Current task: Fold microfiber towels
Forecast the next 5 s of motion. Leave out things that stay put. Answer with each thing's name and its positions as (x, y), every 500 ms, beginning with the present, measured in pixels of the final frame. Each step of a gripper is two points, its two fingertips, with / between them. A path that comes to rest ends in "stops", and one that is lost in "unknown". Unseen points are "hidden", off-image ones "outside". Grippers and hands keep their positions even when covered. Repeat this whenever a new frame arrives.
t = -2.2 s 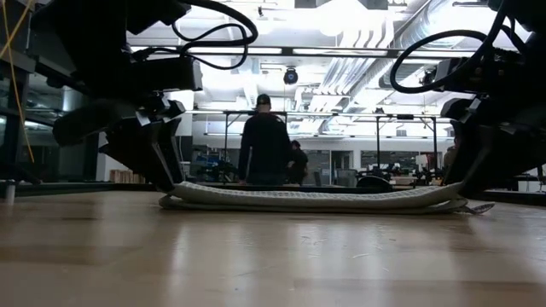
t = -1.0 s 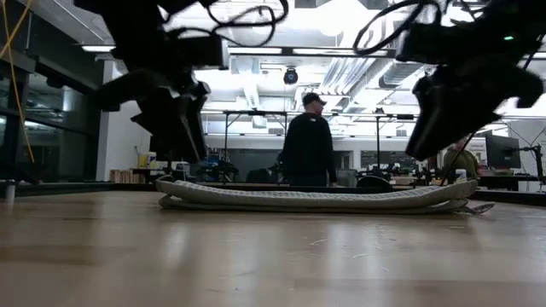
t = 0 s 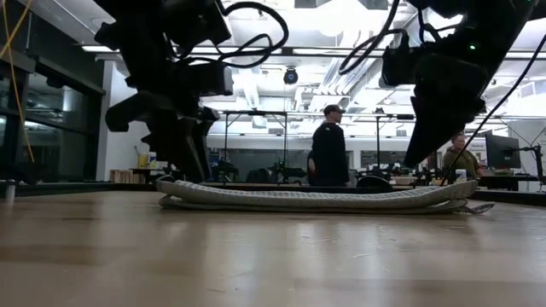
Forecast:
gray microfiber towel: (317, 200) (317, 200) (317, 200) (303, 200) (288, 200) (280, 200) (276, 201) (273, 201) (270, 201) (270, 201) (259, 203)
robot's left gripper: (206, 178)/(200, 181) (206, 181)/(205, 181) (198, 197)/(198, 198) (196, 198)/(196, 198) (197, 218)/(197, 218) (205, 210)/(205, 210) (226, 215)/(226, 215) (241, 205)/(241, 205) (218, 206)/(218, 206) (213, 207)/(213, 207) (228, 210)/(228, 210)
robot's right gripper: (408, 167)/(408, 167) (417, 185)/(417, 185) (420, 202)/(420, 202) (398, 209)/(398, 209) (375, 203)/(375, 203) (357, 197)/(357, 197) (351, 192)/(351, 192) (348, 179)/(348, 179) (362, 187)/(362, 187) (370, 194)/(370, 194) (361, 202)/(361, 202)

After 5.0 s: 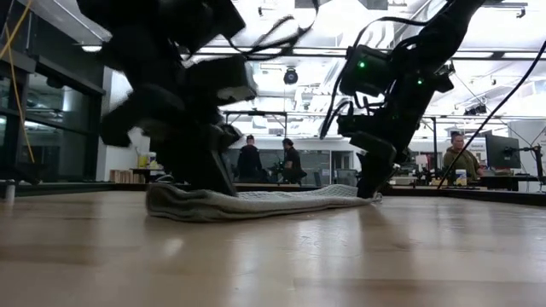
gray microfiber towel: (259, 203) (264, 205) (261, 205) (261, 206) (261, 205) (265, 206) (314, 208) (306, 206) stops
robot's left gripper: (228, 210)/(228, 210) (263, 222)/(263, 222) (277, 212)/(277, 212) (308, 210)/(308, 210) (282, 192)/(282, 192) (267, 212)/(267, 212) (303, 215)/(303, 215) (307, 174)/(307, 174) (286, 136)/(286, 136) (251, 157)/(251, 156) (239, 158)/(239, 157)
robot's right gripper: (361, 202)/(361, 202) (348, 200)/(348, 200) (325, 199)/(325, 199) (318, 190)/(318, 190) (317, 184)/(317, 184) (321, 193)/(321, 193) (322, 202)/(322, 202) (318, 176)/(318, 176) (323, 143)/(323, 143) (336, 149)/(336, 149) (337, 168)/(341, 173)

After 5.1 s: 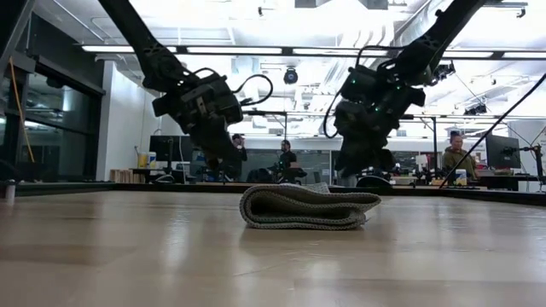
robot's left gripper: (238, 157)/(238, 157) (238, 161)/(237, 154) (250, 164)/(252, 157) (265, 179)/(269, 175) (268, 176)/(272, 172) (268, 180)/(276, 168) (268, 191)/(277, 179) (272, 190)/(282, 177) (271, 193)/(283, 182) (271, 201)/(283, 190) (271, 201)/(284, 191)
robot's right gripper: (337, 170)/(342, 177) (328, 165)/(338, 176) (328, 165)/(338, 176) (329, 167)/(339, 178) (330, 168)/(340, 178) (330, 168)/(340, 178) (330, 168)/(341, 179) (330, 168)/(341, 179) (328, 167)/(339, 178) (328, 167)/(339, 178) (315, 186)/(327, 199)

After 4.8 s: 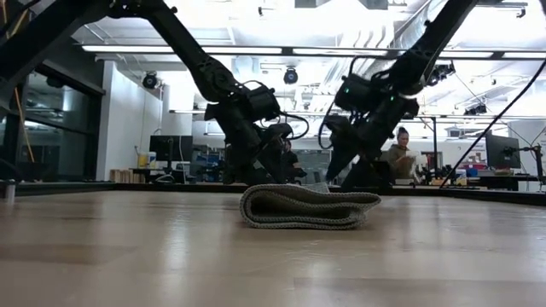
robot's right gripper: (327, 181)/(339, 192) (310, 183)/(321, 195) (317, 190)/(325, 197) (317, 191)/(323, 197) (316, 192)/(320, 196) (317, 192)/(317, 192) (316, 185)/(316, 185) (320, 185)/(320, 185) (318, 186)/(318, 186) (317, 190)/(317, 190) (319, 193)/(319, 193)

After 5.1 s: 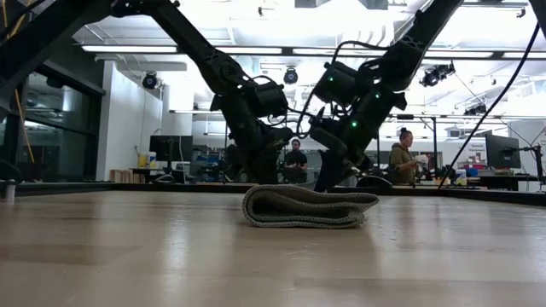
gray microfiber towel: (307, 206) (311, 204) (312, 203) (312, 203) (312, 203) (312, 204) (312, 204) (312, 204) (312, 204) (315, 204) (319, 204)
robot's left gripper: (274, 194)/(274, 194) (269, 185)/(269, 185) (269, 185)/(269, 185) (267, 185)/(267, 185) (267, 186)/(267, 186) (276, 183)/(276, 183) (278, 182)/(278, 182) (279, 182)/(279, 182) (279, 182)/(279, 182) (276, 182)/(276, 182) (259, 187)/(259, 187)
robot's right gripper: (319, 193)/(319, 193) (321, 188)/(321, 188) (327, 177)/(328, 177) (330, 178)/(330, 178) (324, 176)/(324, 176) (325, 177)/(325, 177) (323, 176)/(323, 176) (321, 176)/(321, 176) (326, 177)/(327, 177) (327, 178)/(329, 179) (319, 171)/(328, 178)

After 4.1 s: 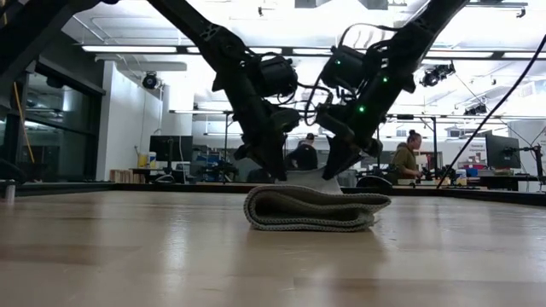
gray microfiber towel: (312, 204) (316, 204) (320, 204) (323, 205) (323, 205) (323, 205) (323, 205) (323, 205) (317, 205) stops
robot's left gripper: (281, 181)/(281, 181) (270, 185)/(270, 185) (262, 187)/(262, 187) (265, 185)/(265, 185) (277, 182)/(277, 182) (275, 183)/(275, 183) (278, 183)/(278, 183) (274, 183)/(274, 183) stops
robot's right gripper: (330, 179)/(330, 179) (326, 177)/(330, 179) (317, 168)/(326, 176) (312, 181)/(323, 192) (314, 179)/(325, 190) (312, 177)/(323, 189) (304, 183)/(315, 195) (304, 182)/(314, 194) (307, 175)/(312, 188) (308, 184)/(313, 191) (305, 188)/(311, 194)

